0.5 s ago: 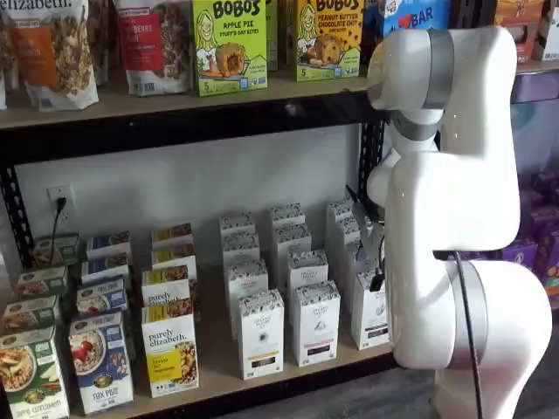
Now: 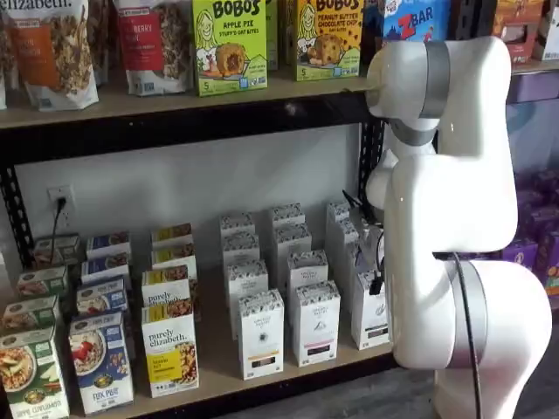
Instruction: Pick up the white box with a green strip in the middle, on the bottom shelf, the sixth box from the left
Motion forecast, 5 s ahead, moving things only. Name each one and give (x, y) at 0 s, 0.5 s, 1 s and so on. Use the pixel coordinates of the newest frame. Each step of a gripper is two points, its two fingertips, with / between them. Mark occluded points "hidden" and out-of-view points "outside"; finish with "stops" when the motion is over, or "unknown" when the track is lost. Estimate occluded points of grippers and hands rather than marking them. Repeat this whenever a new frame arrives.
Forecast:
white box with green strip: (374, 309) (374, 309) (374, 309) (374, 309) (374, 309) (374, 309) (374, 309) (375, 312) (376, 325) (375, 322) (374, 319)
robot gripper: (374, 295)/(358, 266) (375, 297)/(360, 271) (377, 300)/(361, 276) (377, 308)/(362, 284) (376, 310)/(364, 288) (374, 308)/(366, 292) (373, 306)/(367, 292) (374, 309)/(368, 295) (375, 319)/(368, 305) (375, 315)/(368, 300) (375, 311)/(368, 296)

